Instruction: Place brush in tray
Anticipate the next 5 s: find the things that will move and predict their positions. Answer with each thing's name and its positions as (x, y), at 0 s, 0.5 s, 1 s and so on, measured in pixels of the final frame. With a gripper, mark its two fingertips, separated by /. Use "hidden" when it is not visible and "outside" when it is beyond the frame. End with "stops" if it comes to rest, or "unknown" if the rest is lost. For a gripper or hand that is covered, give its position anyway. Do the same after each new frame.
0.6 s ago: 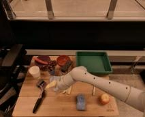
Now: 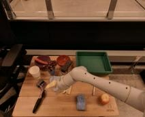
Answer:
black-handled brush: (40, 96) (40, 96) (40, 96) (40, 96) (40, 96) (40, 96) (40, 96) (39, 96) (38, 96) (36, 97) (35, 98)
robot's right gripper: (57, 94)/(47, 88) (57, 94)/(47, 88) (57, 94)/(47, 88) (56, 93)/(46, 88) (50, 89)/(38, 86) (49, 89)/(38, 87) (49, 91)/(37, 89) (48, 93)/(36, 91) (44, 96)/(33, 93) (43, 96)/(32, 94) (40, 97)/(36, 96)

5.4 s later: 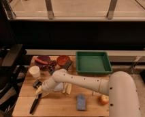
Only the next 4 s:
black-handled brush: (37, 97) (40, 91) (47, 88) (57, 85) (64, 82) (69, 79) (75, 75) (82, 70) (87, 67)
robot's right gripper: (39, 95)/(38, 95) (40, 90)/(39, 89) (51, 87)/(50, 86) (62, 84)/(62, 84) (65, 83)/(64, 83) (67, 81)/(67, 80) (77, 76)/(77, 75) (85, 70)/(85, 70) (90, 70)/(87, 65)

